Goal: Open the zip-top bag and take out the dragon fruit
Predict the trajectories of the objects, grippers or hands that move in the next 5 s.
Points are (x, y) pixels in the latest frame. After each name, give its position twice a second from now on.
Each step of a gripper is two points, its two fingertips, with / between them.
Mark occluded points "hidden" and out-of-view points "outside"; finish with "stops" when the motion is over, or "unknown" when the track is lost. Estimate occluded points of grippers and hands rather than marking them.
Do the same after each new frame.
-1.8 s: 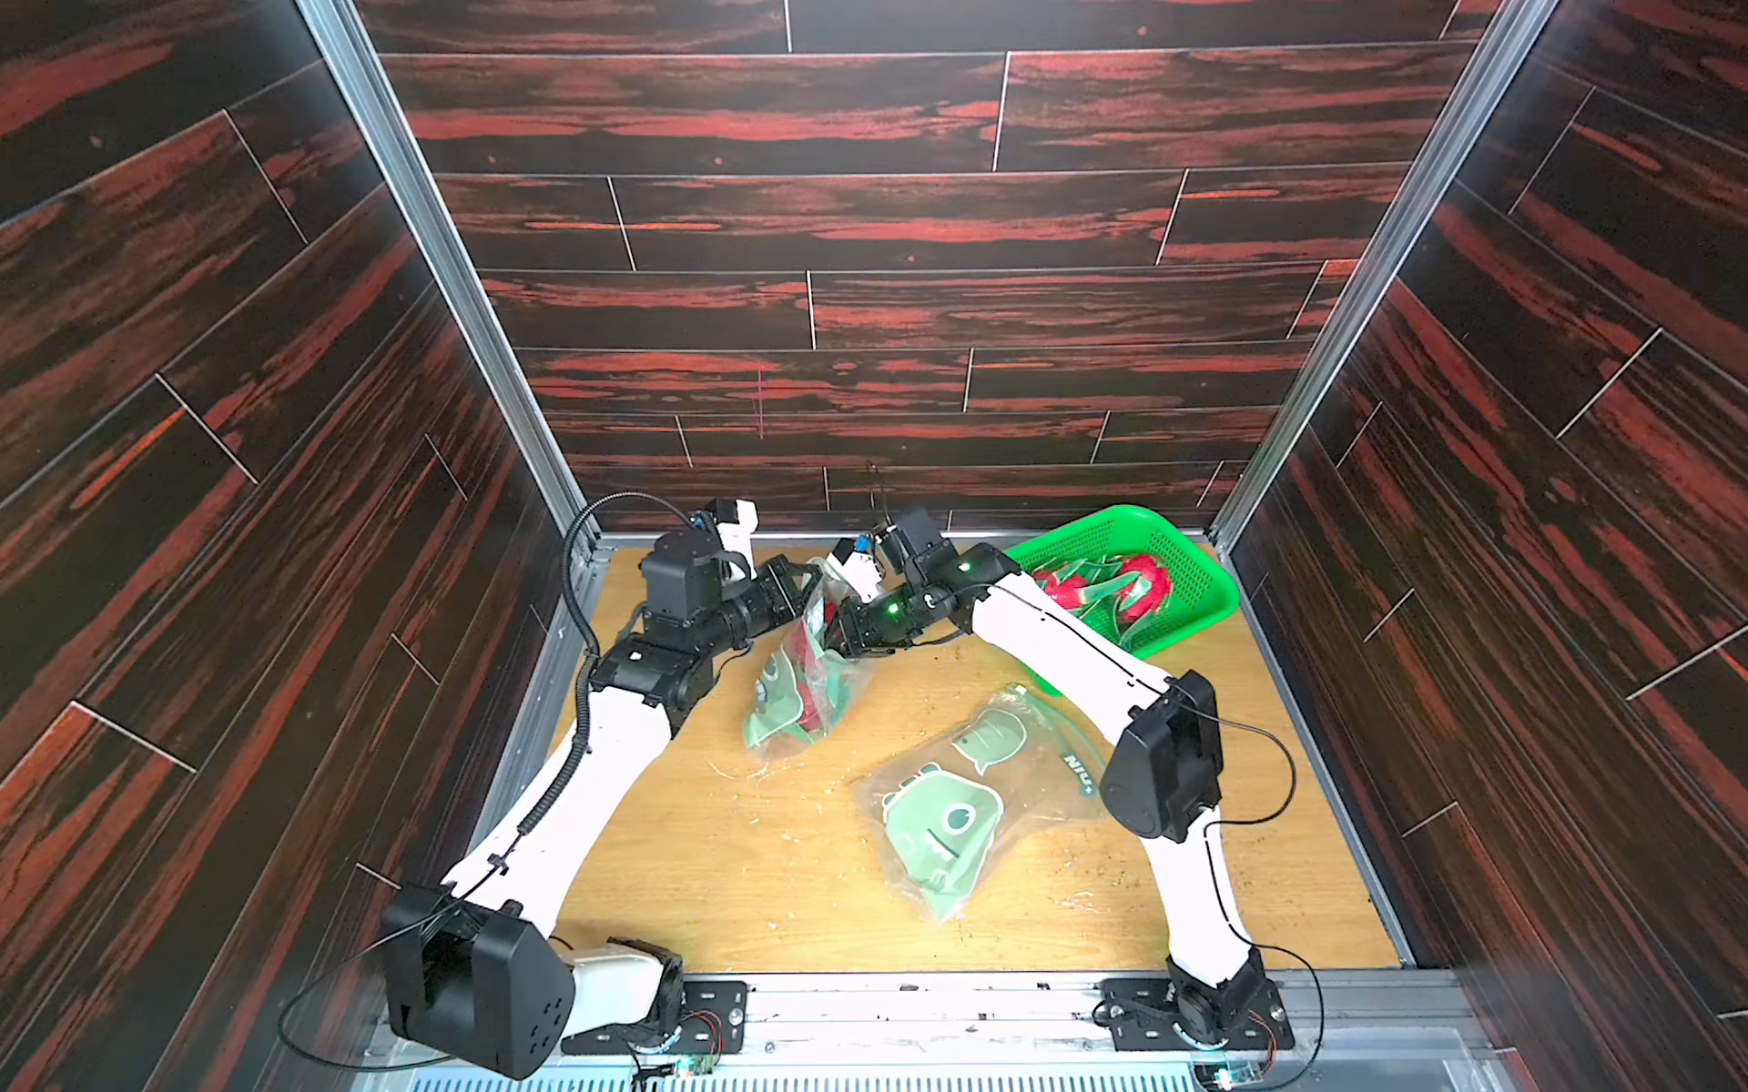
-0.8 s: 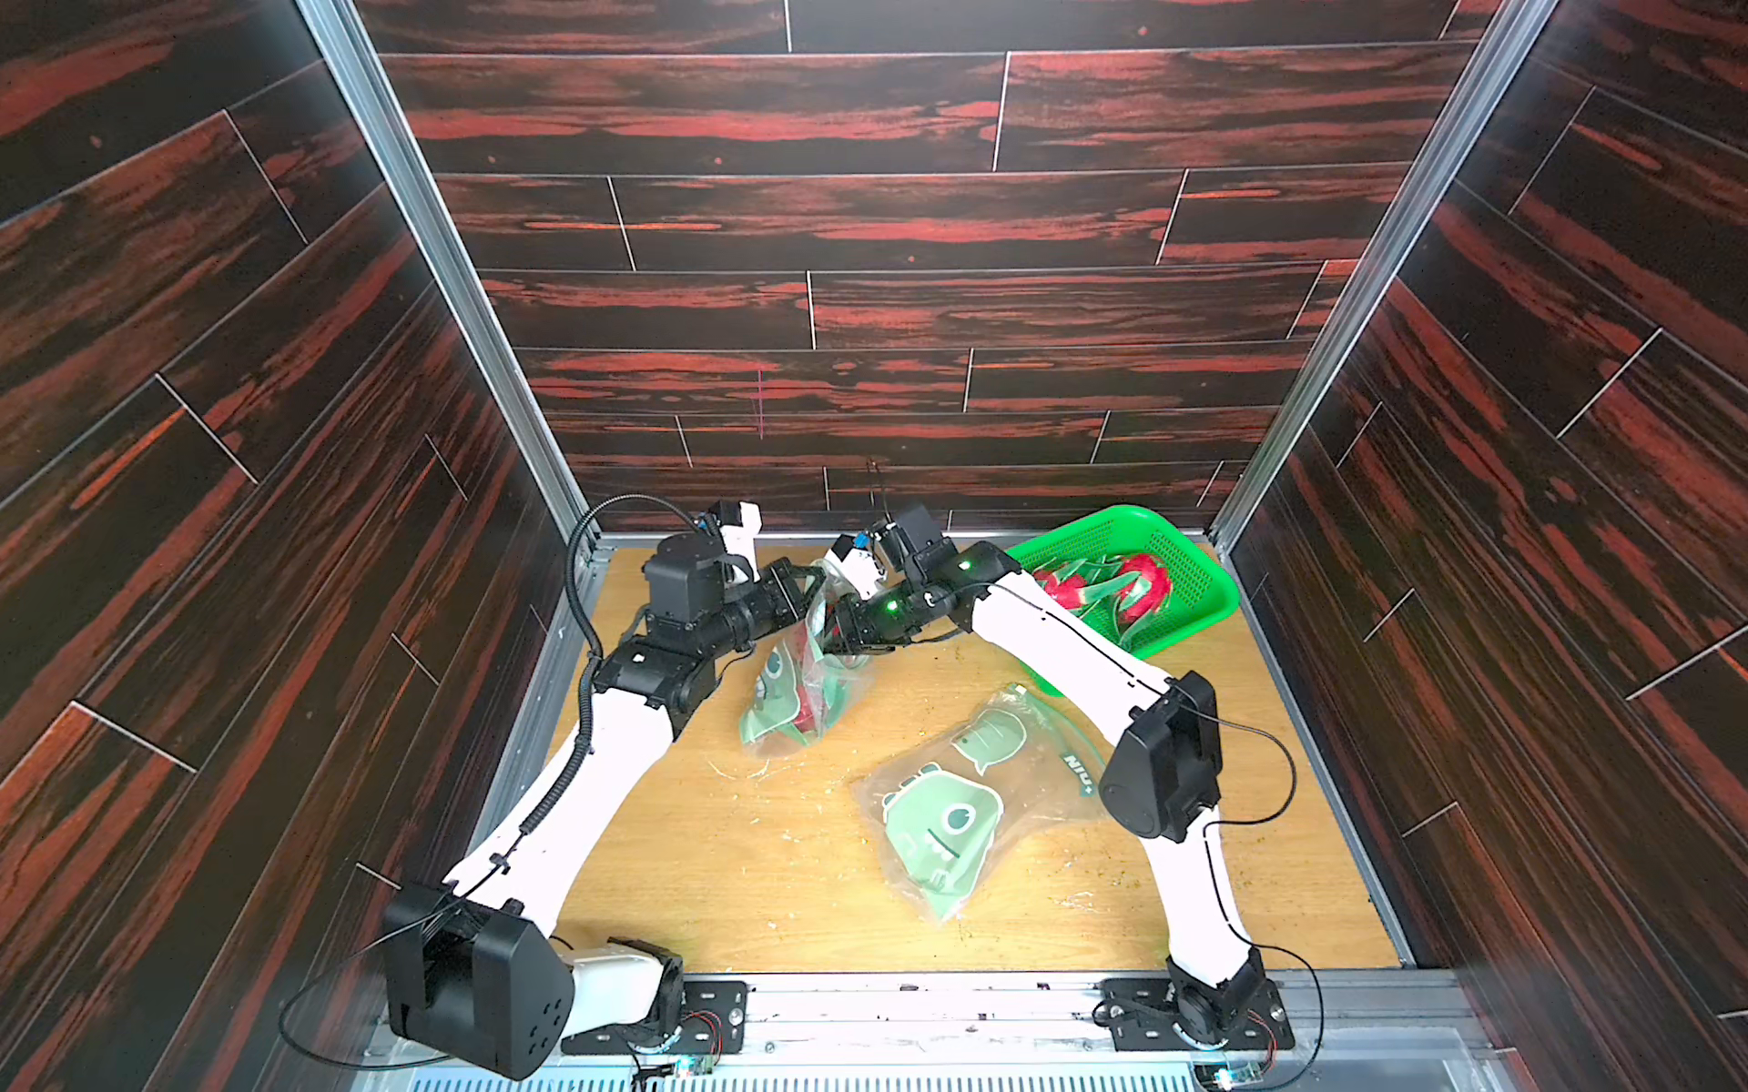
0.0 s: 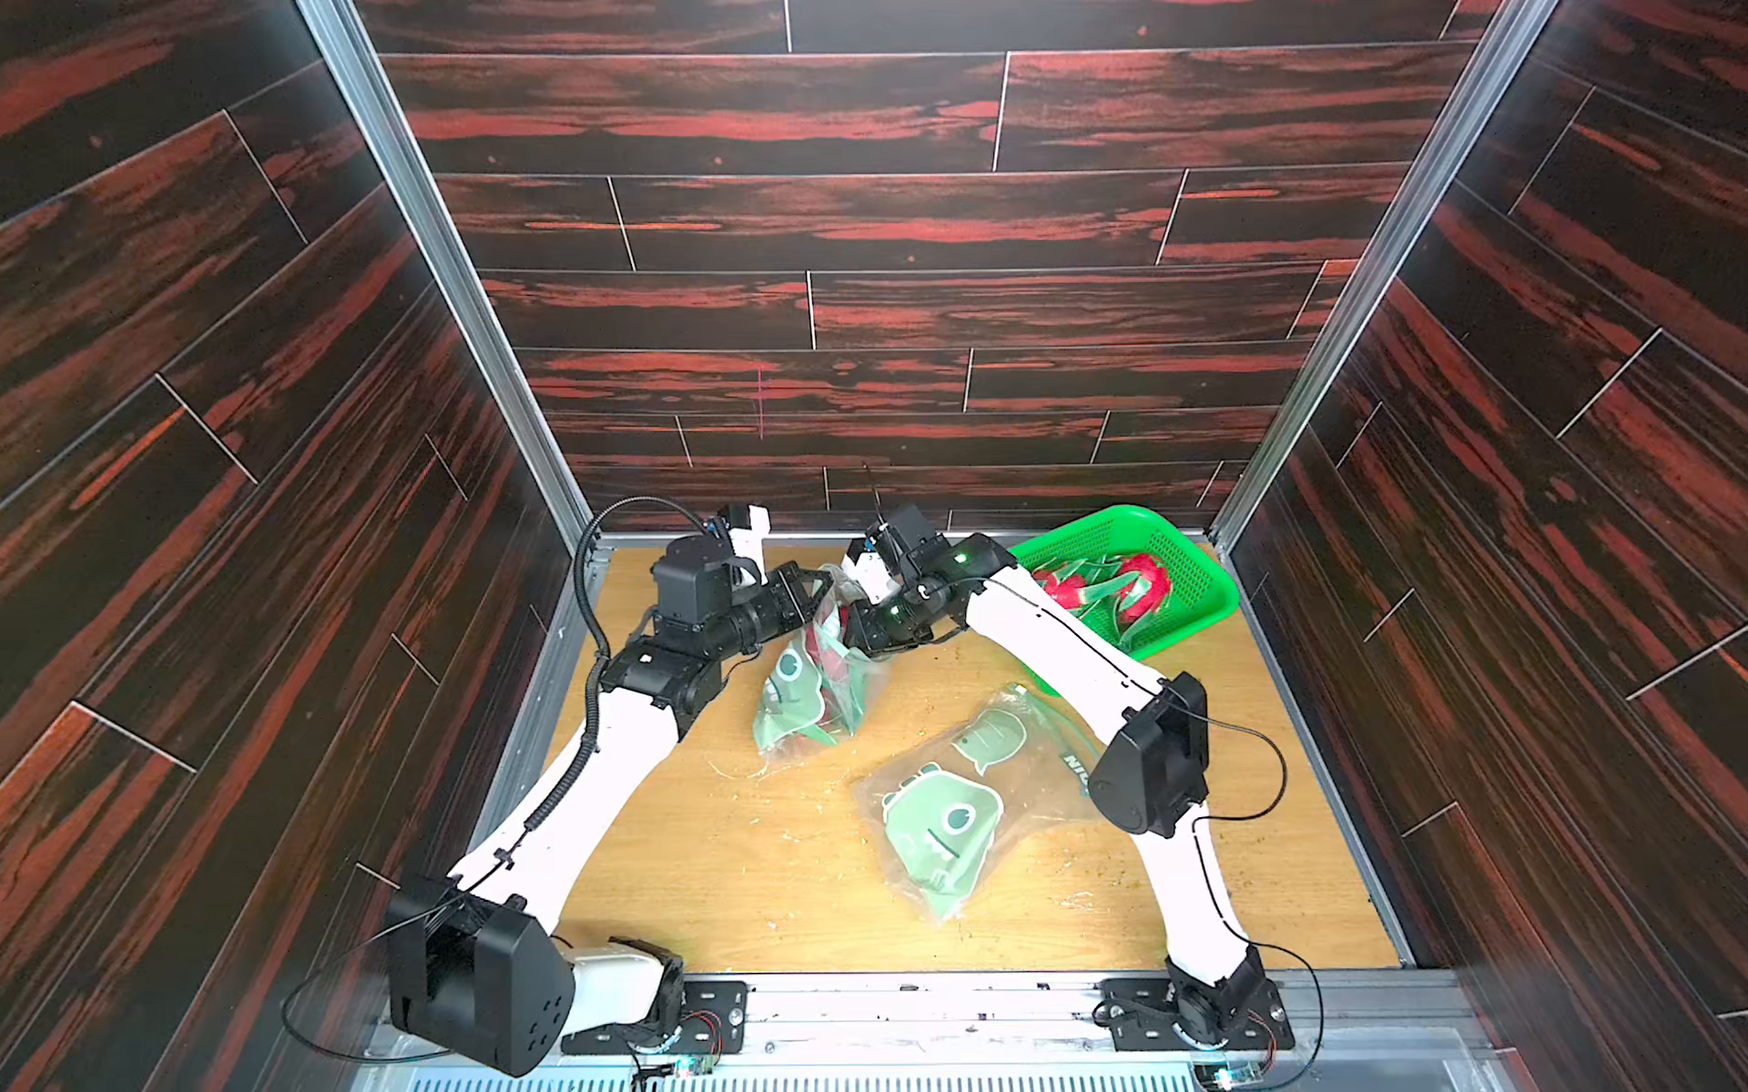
clear zip-top bag with green print: (814, 674) (814, 674) (814, 674) (819, 676) (831, 673) (839, 670) (859, 657) (875, 643) (880, 629) (890, 609) (877, 615)
red dragon fruit: (830, 647) (832, 647) (833, 647) (836, 643) (849, 622) (860, 604) (870, 590) (875, 576) (876, 550) (871, 527) (869, 546)
red dragon fruit: (811, 704) (811, 704) (811, 704) (817, 707) (830, 707) (837, 705) (860, 698) (881, 685) (889, 671) (907, 655) (887, 665)
robot's right gripper: (844, 651)/(862, 648) (848, 652)/(868, 648) (843, 658)/(863, 654) (844, 656)/(849, 655) (844, 645)/(845, 645) (857, 616)/(857, 616) (870, 602)/(871, 602) (897, 587)/(897, 587) (895, 552)/(895, 552) (892, 517)/(892, 517) (891, 544)/(891, 544)

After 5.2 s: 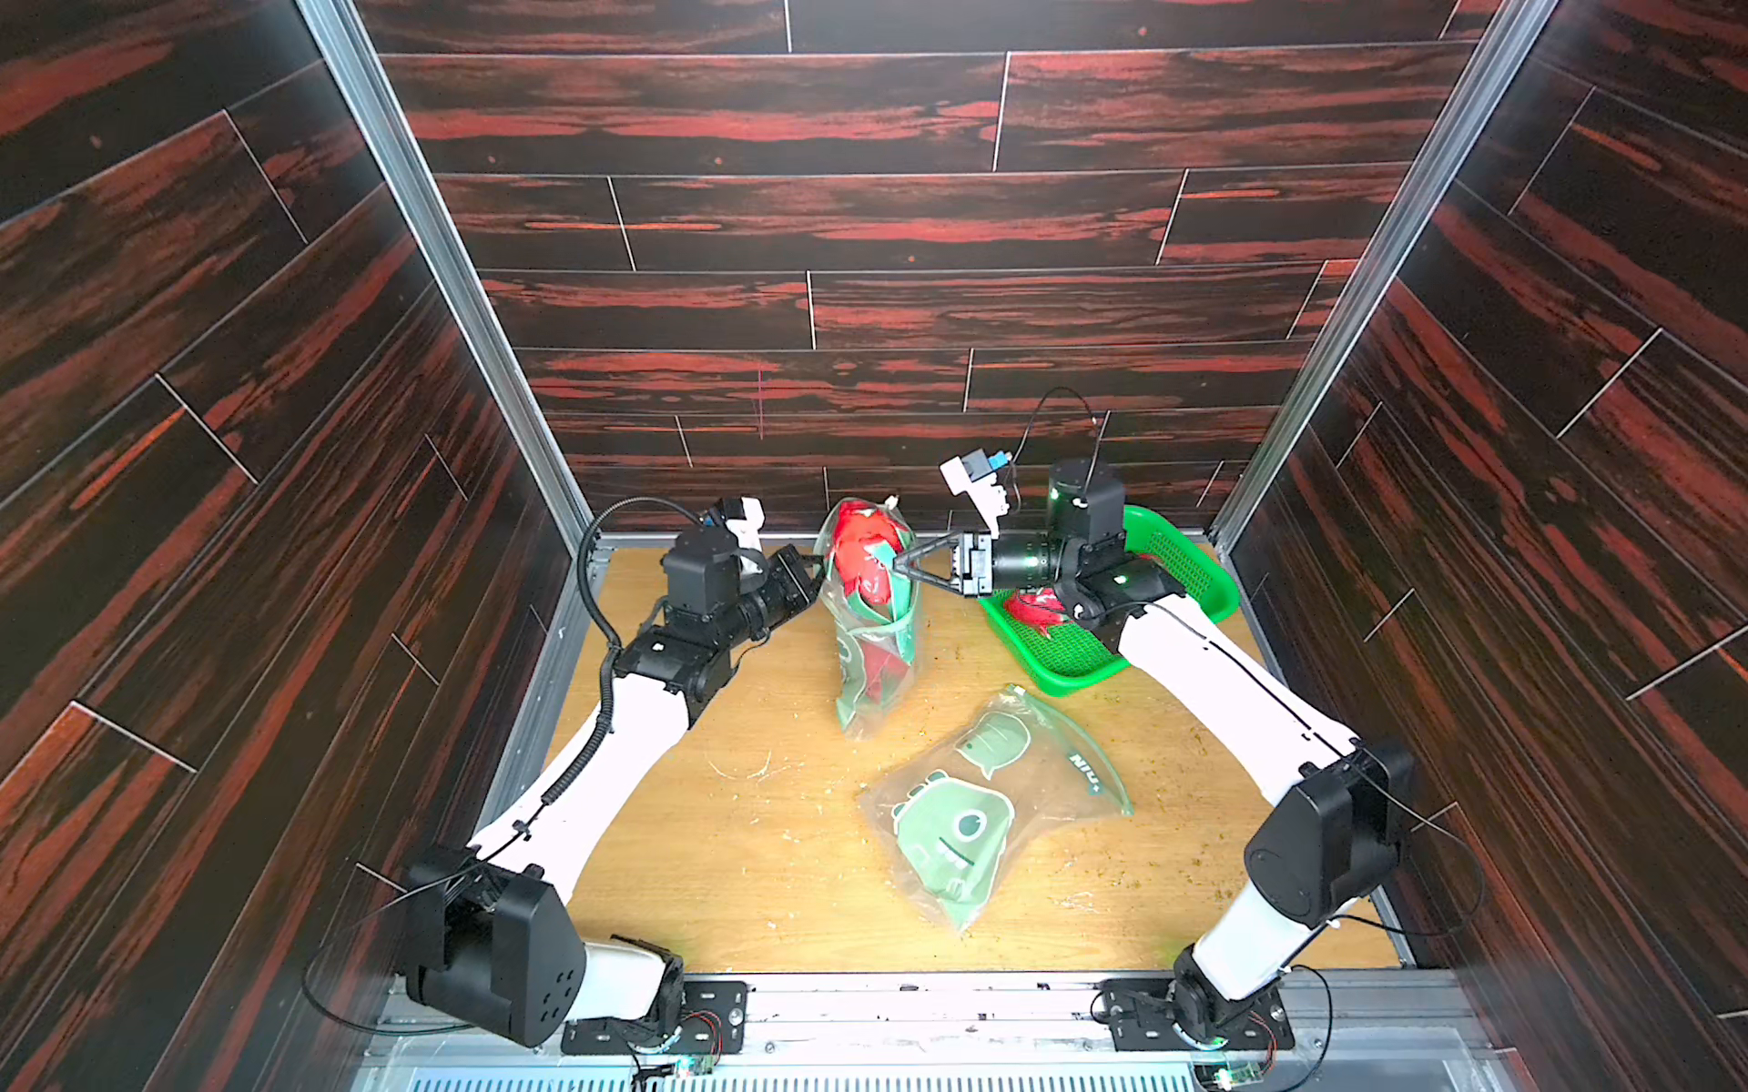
red dragon fruit: (869, 554) (876, 531) (949, 488) (1067, 564) (1095, 617) (1082, 631) stops
robot's right gripper: (894, 564)/(894, 564) (902, 549)/(902, 549) (978, 466)/(978, 466) (1091, 518)/(1091, 518) (1110, 584)/(1110, 584) (1102, 588)/(1102, 588) (1094, 588)/(1094, 588) (1084, 601)/(1093, 610) (1059, 588)/(1072, 600) (923, 557)/(939, 566) (883, 588)/(907, 593)

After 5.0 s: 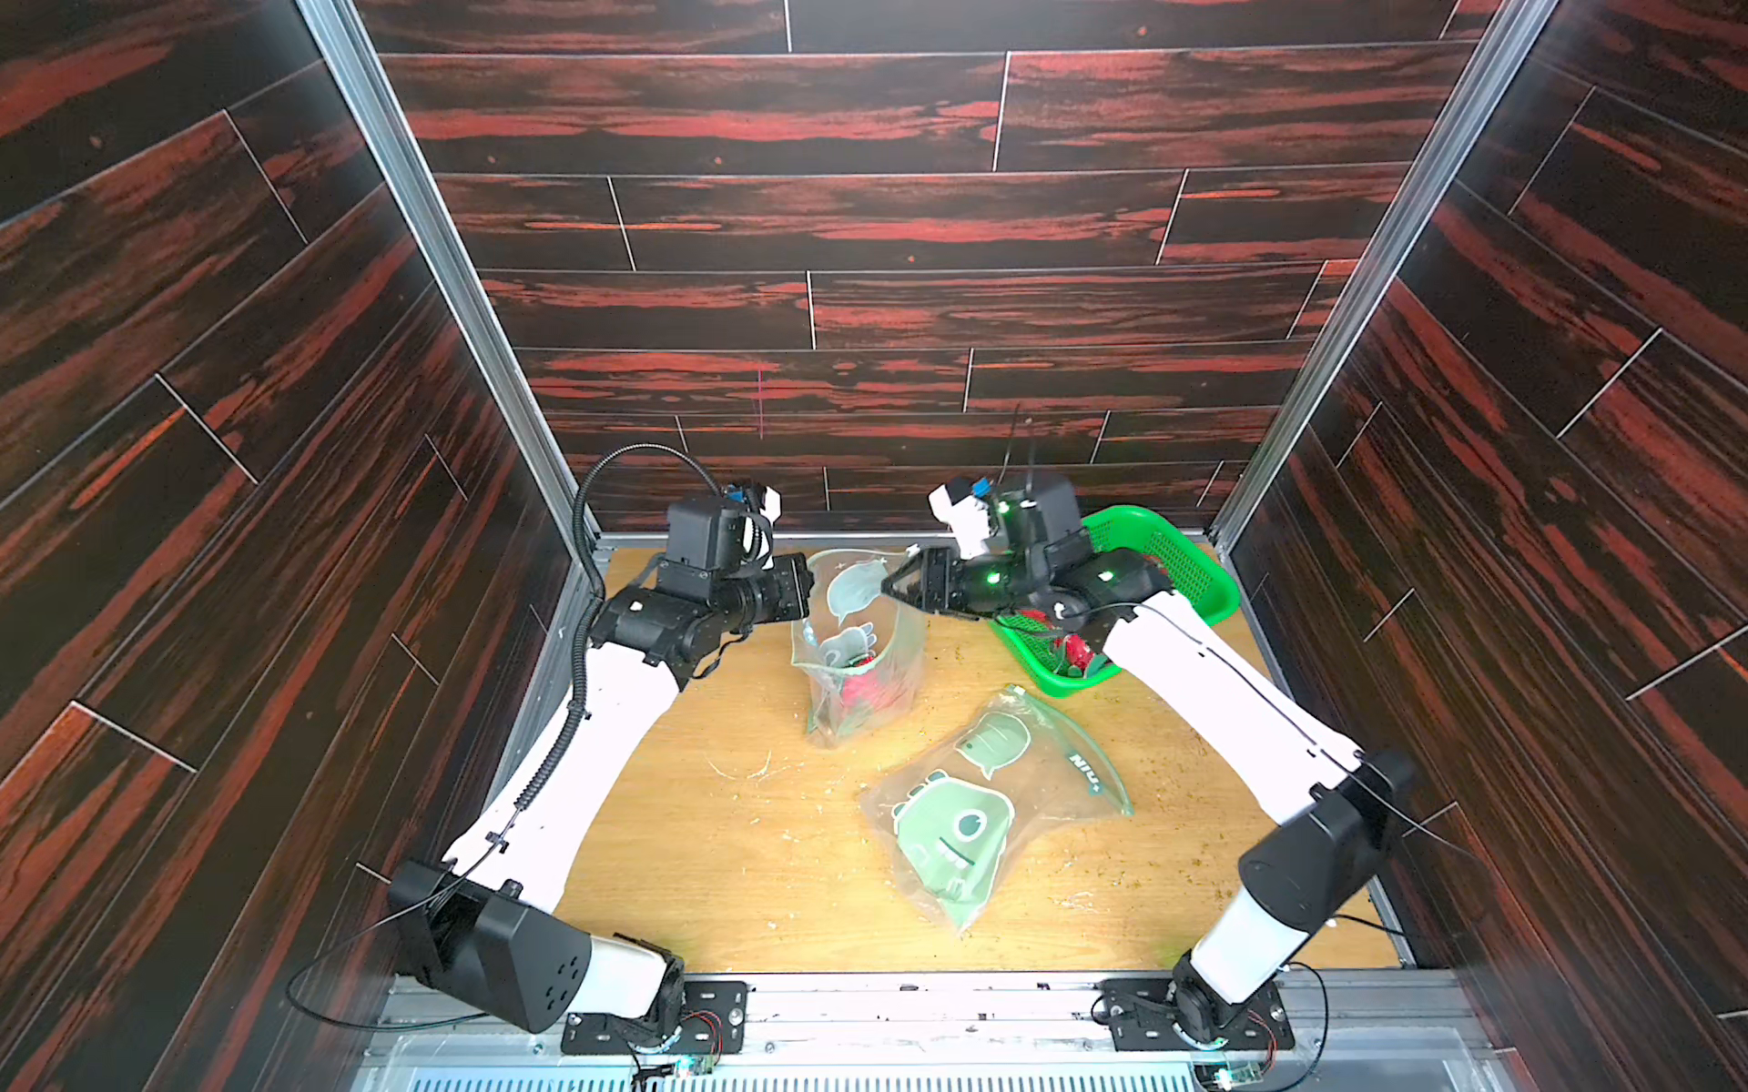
clear zip-top bag with green print: (860, 644) (862, 664) (863, 675) (863, 680) (863, 685) (855, 688) (860, 677) (866, 666) (863, 674) (861, 681) (858, 687)
robot's left gripper: (811, 579)/(811, 579) (815, 622)/(815, 622) (811, 659)/(811, 659) (813, 671)/(860, 661) (809, 693)/(870, 681) (815, 710)/(825, 709) (837, 691)/(837, 691) (849, 677)/(849, 677) stops
robot's right gripper: (883, 588)/(907, 592) (902, 626)/(912, 627) (904, 679)/(910, 680) (896, 683)/(901, 684) (889, 682)/(895, 684) (892, 678)/(898, 680) (884, 651)/(895, 654) (858, 637)/(866, 639) (856, 657)/(863, 659) (853, 701)/(868, 703) (844, 714)/(862, 717)

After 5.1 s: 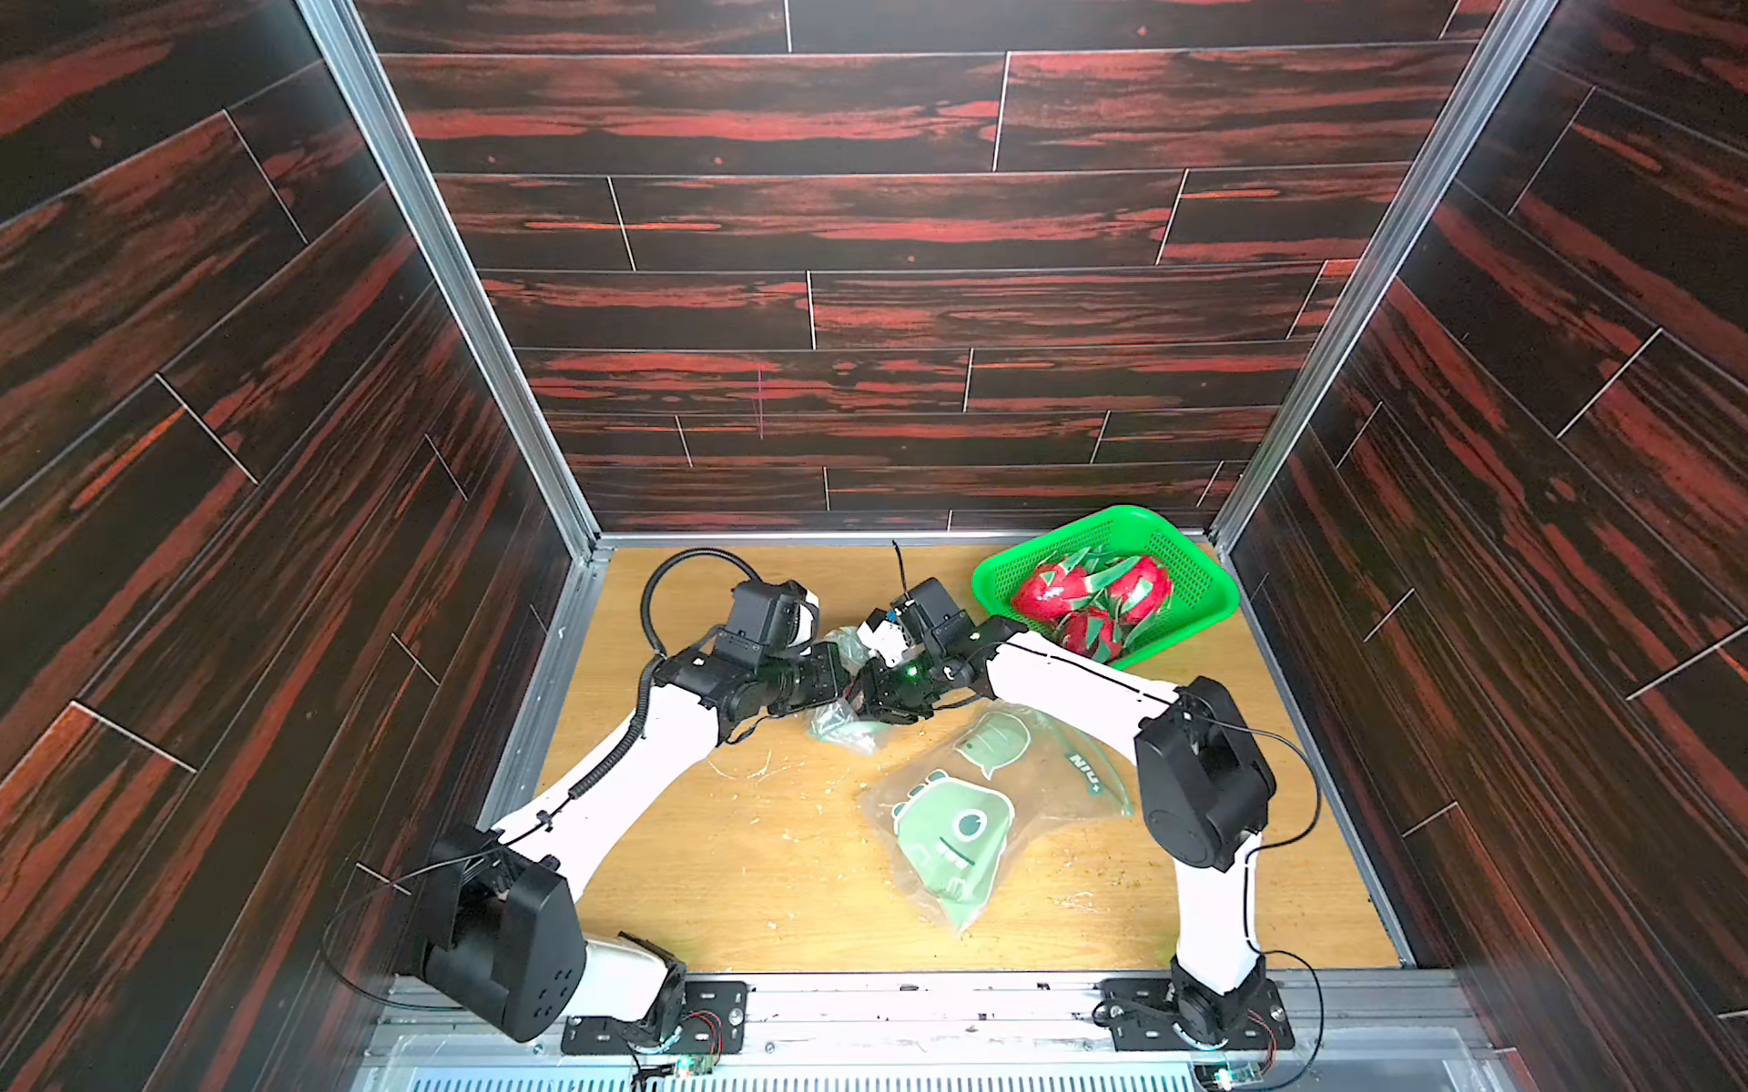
robot's left gripper: (846, 680)/(849, 679) (800, 710)/(836, 701) (787, 739)/(832, 723) (822, 725)/(830, 721) (848, 709)/(852, 707) (856, 704)/(860, 703) (816, 716)/(850, 702) (811, 715)/(827, 708) (832, 705)/(832, 705) stops
robot's right gripper: (839, 715)/(857, 718) (839, 709)/(856, 714) (843, 716)/(860, 720) (847, 715)/(864, 720) (860, 686)/(876, 691) (874, 690)/(891, 696) (878, 707)/(893, 712) (875, 726)/(888, 730) (844, 673)/(852, 676) (846, 673)/(857, 676) (831, 677)/(857, 677)

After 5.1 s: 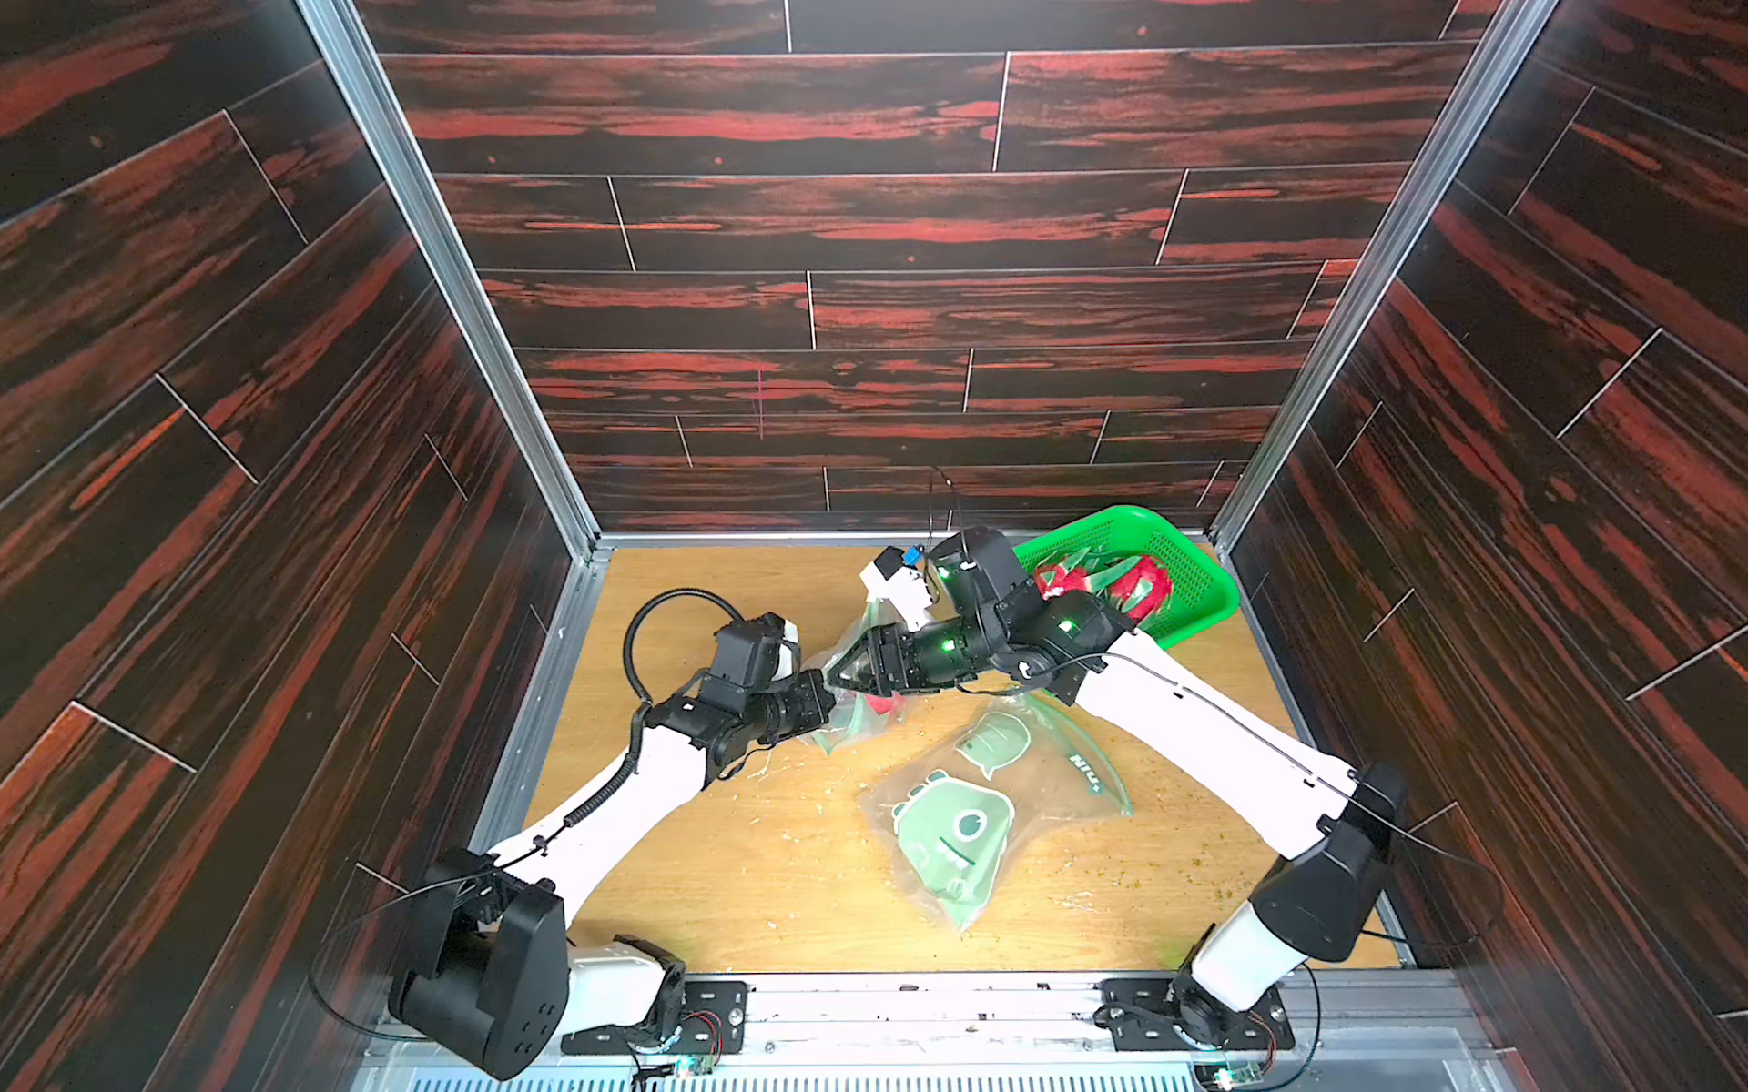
robot's left gripper: (834, 701)/(834, 701) (834, 701)/(834, 701) (833, 702)/(833, 702) (834, 701)/(834, 701) (824, 702)/(844, 695) (832, 691)/(834, 690) (835, 692)/(836, 692) (823, 704)/(839, 700) (810, 721)/(825, 718) (812, 734)/(836, 727) (827, 726)/(829, 726)
robot's right gripper: (830, 680)/(858, 680) (816, 666)/(840, 664) (829, 684)/(851, 688) (863, 688)/(886, 692) (858, 680)/(880, 684) (841, 667)/(863, 672) (837, 679)/(850, 682) (839, 686)/(862, 688) (859, 719)/(890, 718) (864, 730)/(895, 729) (880, 727)/(902, 727)

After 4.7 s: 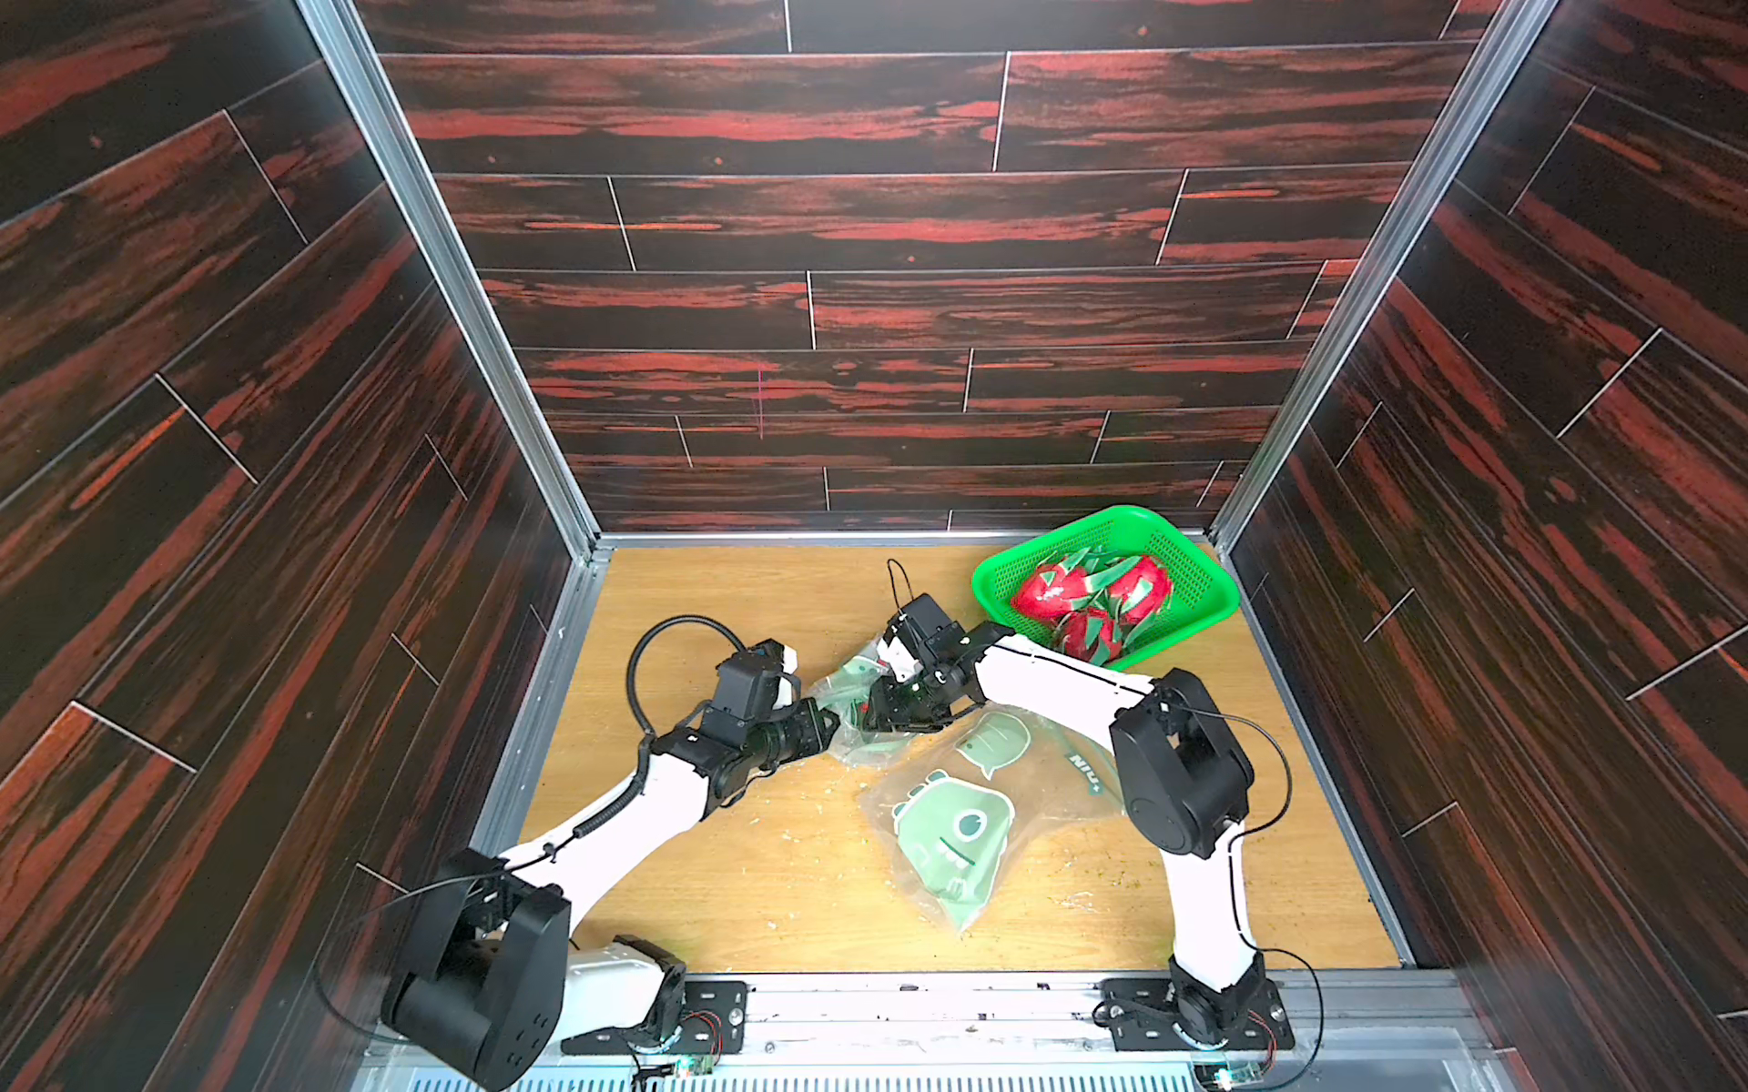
robot's right gripper: (868, 727)/(895, 727) (886, 726)/(909, 727) (857, 714)/(873, 716) (860, 718)/(871, 719) (848, 710)/(861, 712) (840, 708)/(859, 709) (849, 705)/(851, 705) (868, 693)/(868, 693) (879, 684)/(879, 684) (866, 645)/(866, 645) (876, 669)/(880, 671)

